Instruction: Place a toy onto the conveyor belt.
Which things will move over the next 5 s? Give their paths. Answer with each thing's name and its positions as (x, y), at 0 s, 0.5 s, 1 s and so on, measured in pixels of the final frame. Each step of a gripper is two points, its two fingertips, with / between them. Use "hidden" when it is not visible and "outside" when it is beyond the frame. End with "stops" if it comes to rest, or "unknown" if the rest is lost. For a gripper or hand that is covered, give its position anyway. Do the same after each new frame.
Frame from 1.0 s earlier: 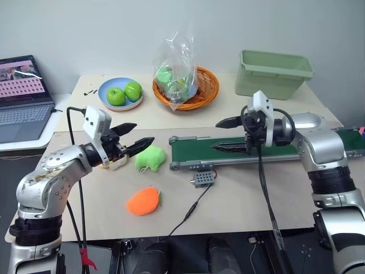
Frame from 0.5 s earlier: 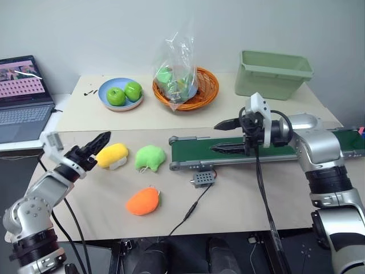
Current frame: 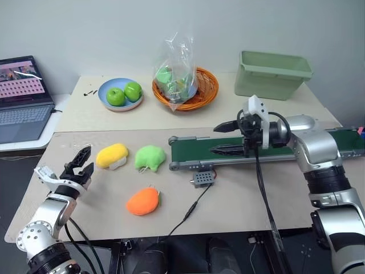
yellow plush toy: (112, 156) (112, 156) (112, 156) (112, 155) (116, 155) (125, 147) (160, 126) (192, 136) (196, 143) (218, 142) (247, 141)
left gripper: (91, 146)/(93, 163) (99, 153)/(103, 170) (102, 151)/(107, 168) (104, 158)/(106, 164) (110, 157)/(113, 161) (120, 153)/(123, 157) (155, 132)/(155, 137) (185, 139)/(185, 142) (193, 141)/(190, 156) (176, 129)/(183, 145) (158, 127)/(173, 140)
right gripper: (213, 130)/(209, 150) (213, 127)/(209, 147) (214, 127)/(210, 147) (216, 127)/(212, 147) (215, 127)/(210, 147) (215, 131)/(210, 151) (219, 130)/(214, 151) (229, 131)/(221, 151) (229, 134)/(221, 153) (231, 129)/(223, 149) (231, 122)/(224, 143)

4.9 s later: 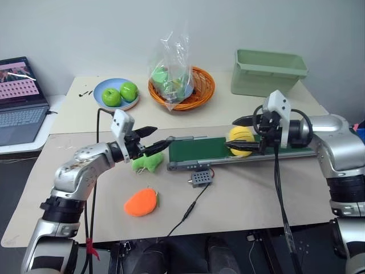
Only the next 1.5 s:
yellow plush toy: (241, 142) (272, 140) (303, 138) hidden
right gripper: (232, 123)/(224, 143) (228, 120)/(221, 141) (223, 117)/(218, 139) (222, 116)/(217, 138)

